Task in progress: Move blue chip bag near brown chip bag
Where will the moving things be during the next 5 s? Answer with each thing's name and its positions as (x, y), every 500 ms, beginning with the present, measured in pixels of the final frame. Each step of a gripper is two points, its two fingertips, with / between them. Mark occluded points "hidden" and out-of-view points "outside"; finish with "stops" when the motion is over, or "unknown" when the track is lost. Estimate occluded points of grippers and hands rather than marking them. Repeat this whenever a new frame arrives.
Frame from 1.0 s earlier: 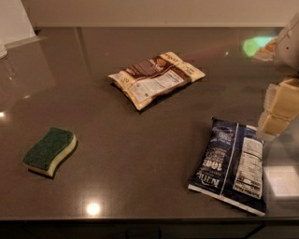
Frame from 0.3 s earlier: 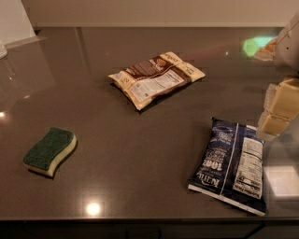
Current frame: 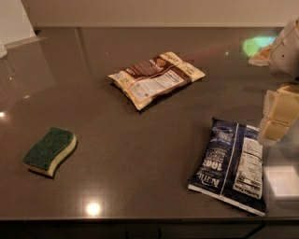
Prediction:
blue chip bag: (231, 165) (231, 165) (231, 165) (231, 165) (231, 165) (231, 165) (229, 163) (230, 156) (228, 147) (219, 124) (205, 103)
robot gripper: (249, 62)/(263, 142) (234, 80)/(264, 160) (223, 93)/(266, 171) (222, 102)/(267, 177) (221, 106)/(266, 179) (222, 114)/(260, 173) (228, 127)/(249, 159) (236, 134)/(246, 146) (235, 129)/(242, 135) (227, 106)/(233, 112) (215, 87)/(221, 92)

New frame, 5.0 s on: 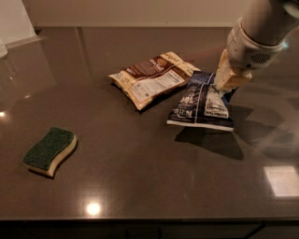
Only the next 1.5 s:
blue chip bag: (205, 103) (192, 90) (190, 85) (190, 84)
robot gripper: (215, 87)/(221, 92) (203, 76)/(208, 81) (199, 72)/(204, 77) (199, 70)/(204, 76)

